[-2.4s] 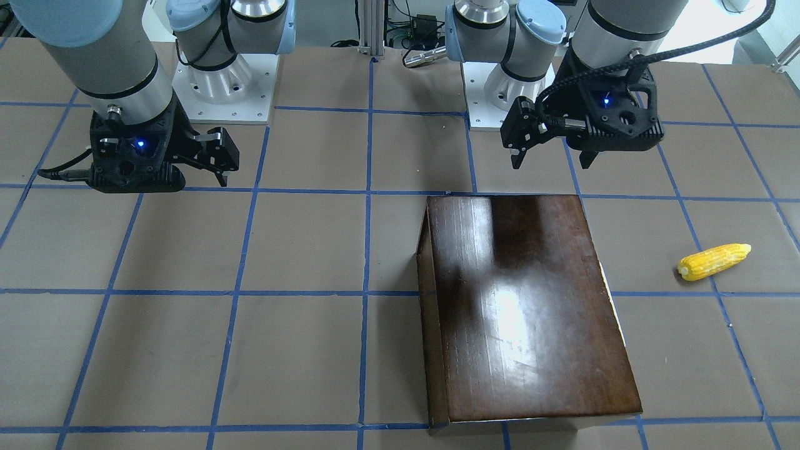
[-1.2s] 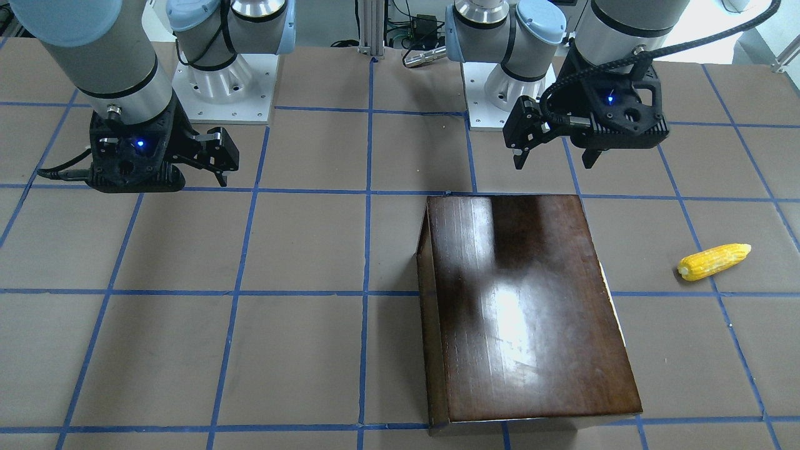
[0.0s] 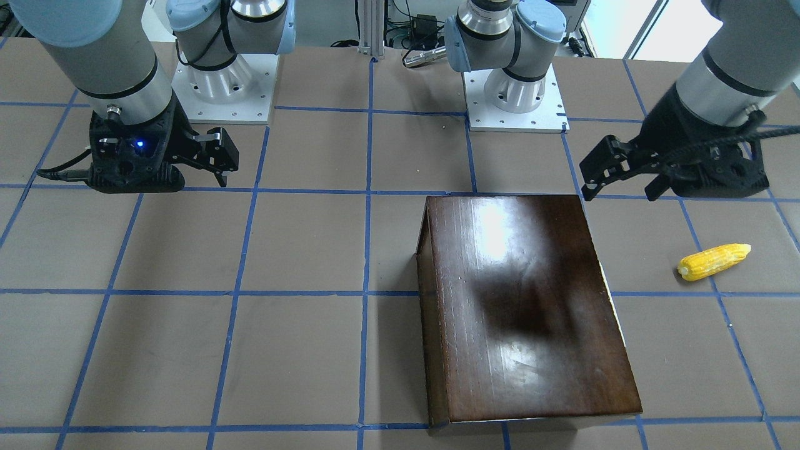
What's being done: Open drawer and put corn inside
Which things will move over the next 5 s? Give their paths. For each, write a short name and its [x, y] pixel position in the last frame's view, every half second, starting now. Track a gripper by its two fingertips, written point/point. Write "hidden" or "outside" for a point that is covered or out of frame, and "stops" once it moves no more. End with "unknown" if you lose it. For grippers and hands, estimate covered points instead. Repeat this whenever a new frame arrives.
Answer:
robot's left gripper: [642, 196]/[584, 196] [680, 232]/[633, 228] [672, 269]/[632, 261] [653, 300]/[616, 290] [649, 308]/[613, 298] [643, 311]/[608, 302] [638, 311]/[604, 302] [631, 311]/[599, 303] [629, 311]/[597, 304] [631, 311]/[599, 305] [637, 308]/[604, 303]

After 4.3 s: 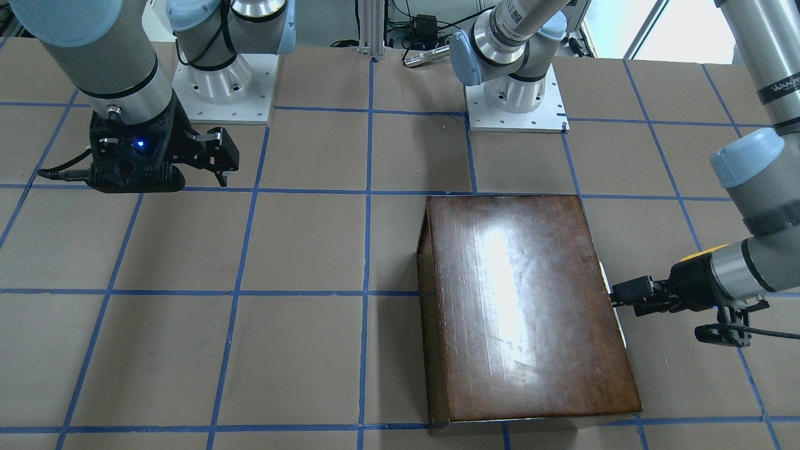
wooden drawer with pale interior: [572, 304] [576, 304] [581, 304] [586, 304] [596, 303] [606, 303] [615, 302] [620, 302] [625, 302] [630, 301] [633, 301]
robot's left gripper: [631, 311]/[598, 305] [634, 309]/[602, 304] [643, 307]/[608, 302] [649, 305]/[613, 301] [660, 302]/[622, 298] [671, 299]/[633, 296] [684, 295]/[646, 292] [695, 291]/[658, 289] [697, 289]/[660, 287] [701, 289]/[663, 287] [710, 288]/[671, 286]

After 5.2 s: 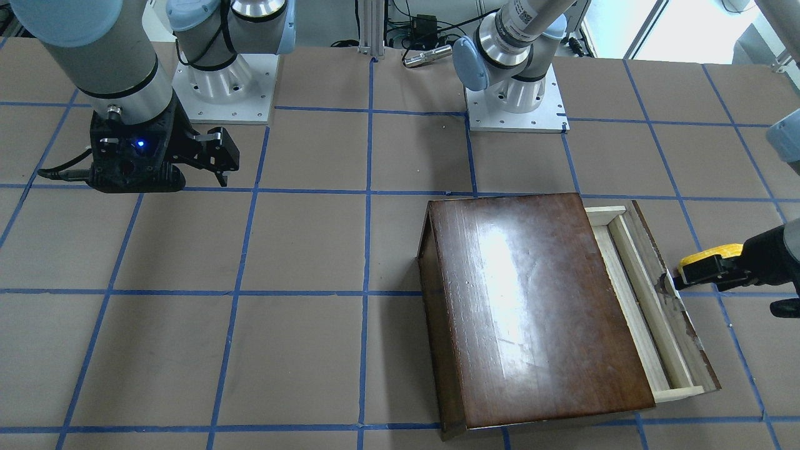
yellow corn cob: [714, 261] [714, 261] [714, 261] [714, 261] [714, 261] [714, 261] [714, 261] [714, 261] [726, 265] [757, 273] [789, 282]
robot's left gripper: [713, 287]/[673, 285] [748, 264]/[702, 250] [752, 246]/[715, 216] [741, 261]/[709, 227] [732, 275]/[704, 239] [727, 275]/[701, 239] [718, 278]/[694, 243] [707, 278]/[690, 252] [711, 275]/[702, 263] [749, 279]/[740, 269] [791, 289]/[776, 279]

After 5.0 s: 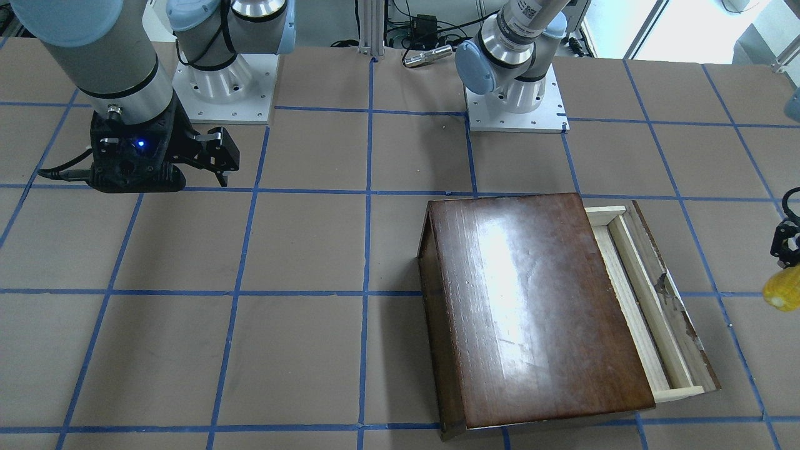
yellow corn cob: [790, 283] [776, 280] [738, 282] [697, 284] [664, 286] [652, 293] [640, 301] [634, 305] stops
robot's left gripper: [791, 289]/[776, 279] [774, 292]/[757, 285] [732, 290]/[716, 287] [684, 298]/[670, 299] [657, 301]/[643, 303] [645, 301]/[631, 302] [652, 299]/[623, 302] [672, 289]/[622, 294] [654, 259]/[598, 260] [583, 212]/[522, 207] [575, 185]/[512, 180]

